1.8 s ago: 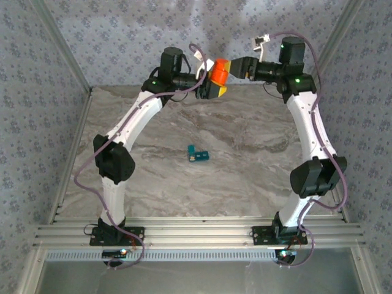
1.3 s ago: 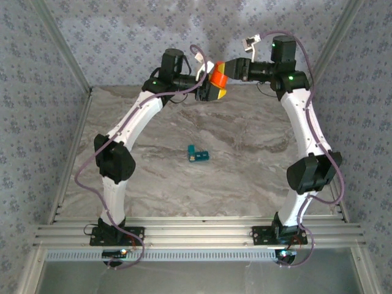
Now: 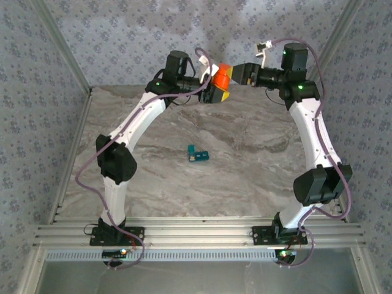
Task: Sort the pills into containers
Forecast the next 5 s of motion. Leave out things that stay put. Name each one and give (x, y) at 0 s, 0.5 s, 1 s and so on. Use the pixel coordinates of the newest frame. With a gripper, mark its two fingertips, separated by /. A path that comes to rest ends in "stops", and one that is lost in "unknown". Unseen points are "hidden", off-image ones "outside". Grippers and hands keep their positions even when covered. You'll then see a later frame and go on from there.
orange pill bottle: (221, 78) (221, 79) (222, 80) (227, 86) (235, 107) (242, 125) (240, 130) (237, 135) (236, 138) (236, 142) (237, 144)
robot's left gripper: (225, 88)/(228, 94) (226, 90)/(229, 96) (226, 91)/(228, 96) (222, 89)/(229, 101) (198, 88)/(210, 101) (172, 84)/(192, 92) (162, 83)/(183, 88) (162, 83)/(183, 87) stops
robot's right gripper: (227, 72)/(236, 73) (219, 74)/(225, 74) (219, 74)/(224, 74) (228, 74)/(234, 75) (239, 89)/(247, 91) (239, 117)/(249, 117) (239, 126)/(248, 126) (233, 128)/(242, 127) (231, 131)/(241, 131) (230, 133)/(242, 132) (229, 136)/(244, 136)

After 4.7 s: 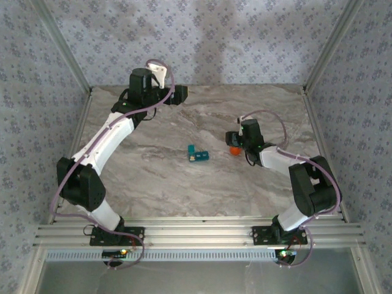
robot's left gripper: (165, 84)/(185, 88) (164, 85)/(184, 89) (151, 96)/(171, 94) (149, 109)/(169, 106) (154, 118)/(173, 117) (159, 121)/(175, 120) (172, 125)/(175, 125) (185, 133)/(185, 133) (190, 142)/(190, 142) (191, 145)/(191, 145) (193, 148)/(193, 148)
robot's right gripper: (229, 135)/(242, 135) (230, 130)/(245, 129) (211, 113)/(224, 111) (200, 142)/(212, 141) (203, 150)/(215, 149) (205, 153)/(215, 152) stops

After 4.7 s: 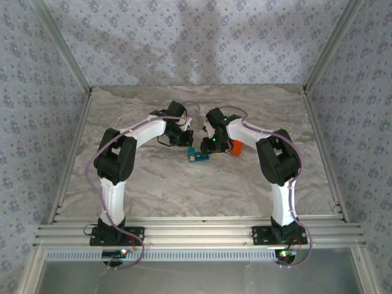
robot's left gripper: (191, 146)/(191, 146) (195, 150)/(195, 150) (193, 154)/(193, 154) (194, 157)/(194, 157) (193, 158)/(193, 158) (192, 159)/(192, 159) (192, 160)/(192, 160) (192, 160)/(192, 160) (192, 159)/(192, 159) (180, 124)/(185, 125) (128, 85)/(153, 85)
robot's right gripper: (205, 154)/(212, 153) (204, 154)/(212, 153) (204, 154)/(211, 154) (204, 154)/(211, 154) (204, 154)/(211, 154) (204, 154)/(211, 154) (204, 155)/(211, 154) (204, 155)/(211, 154) (204, 154)/(211, 154) (203, 144)/(212, 144) (237, 86)/(256, 93)

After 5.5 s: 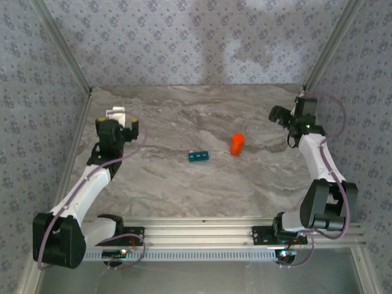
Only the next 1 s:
robot's left gripper: (106, 120)/(131, 120) (111, 145)/(133, 145) (116, 142)/(137, 143)
robot's right gripper: (276, 113)/(296, 122) (269, 138)/(290, 142) (260, 143)/(281, 144)

